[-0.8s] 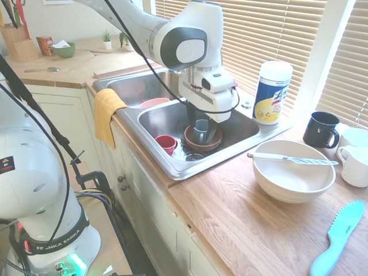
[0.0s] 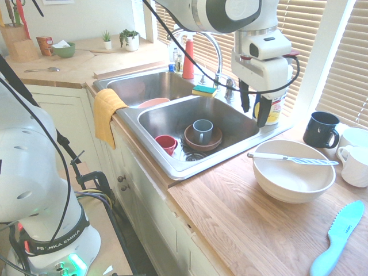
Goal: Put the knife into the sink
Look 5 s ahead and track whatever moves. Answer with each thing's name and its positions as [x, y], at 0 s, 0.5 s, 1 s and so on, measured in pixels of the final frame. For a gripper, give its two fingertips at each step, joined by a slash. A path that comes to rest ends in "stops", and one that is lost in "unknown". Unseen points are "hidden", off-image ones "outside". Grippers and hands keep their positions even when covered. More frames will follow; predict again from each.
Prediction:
white-handled knife with blue patterned blade: [293, 159] [293, 159] [293, 159] [293, 159] [293, 158] [292, 148] [285, 119] [262, 89] [215, 99] [203, 125] [204, 143]
gripper: [260, 123]/[245, 109] [274, 149]/[261, 132] [274, 167]/[262, 148] [279, 167]/[268, 151] [276, 164]/[270, 155] [272, 160]/[272, 160] [278, 146]/[278, 146] [248, 97]/[248, 97] [204, 109]/[204, 109] [196, 134]/[196, 134] [195, 153]/[195, 153]

